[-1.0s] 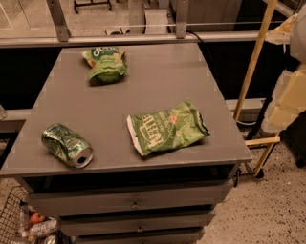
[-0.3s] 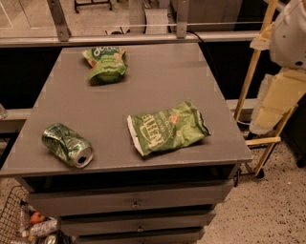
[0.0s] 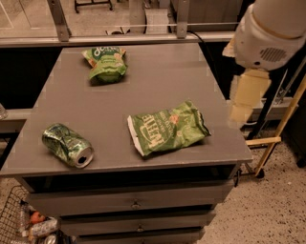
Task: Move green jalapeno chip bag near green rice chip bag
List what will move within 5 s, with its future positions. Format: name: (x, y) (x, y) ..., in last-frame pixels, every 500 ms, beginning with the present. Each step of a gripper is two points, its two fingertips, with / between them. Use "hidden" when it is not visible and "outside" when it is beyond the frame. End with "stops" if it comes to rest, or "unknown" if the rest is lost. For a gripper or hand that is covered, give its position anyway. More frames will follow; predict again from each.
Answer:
green jalapeno chip bag: (168, 129) (168, 129) (168, 129) (168, 129) (171, 127) (174, 124) (174, 123) (175, 98) (176, 73) (170, 67) (158, 53)
robot gripper: (235, 125)/(224, 53) (202, 123)/(198, 65) (178, 127)/(179, 77) (174, 133)/(175, 91) (176, 135)/(177, 109) (178, 134)/(179, 120) (178, 132)/(179, 122) (180, 108)/(181, 98) (182, 84)/(184, 75) (176, 77)/(178, 68) (164, 61)/(165, 53)

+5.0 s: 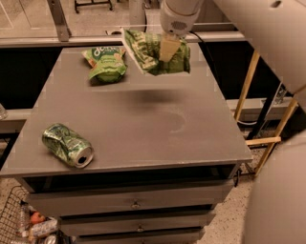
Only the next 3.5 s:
green jalapeno chip bag: (158, 53) (153, 52) (149, 55) (145, 59) (142, 64) (143, 66) (144, 68) (145, 70)
robot gripper: (164, 61)/(165, 53) (158, 60)/(160, 52) (154, 62)/(156, 54) (151, 65)/(152, 58) (148, 69)/(149, 62) (148, 70)/(150, 56) (149, 71)/(150, 51) (150, 71)/(151, 47)

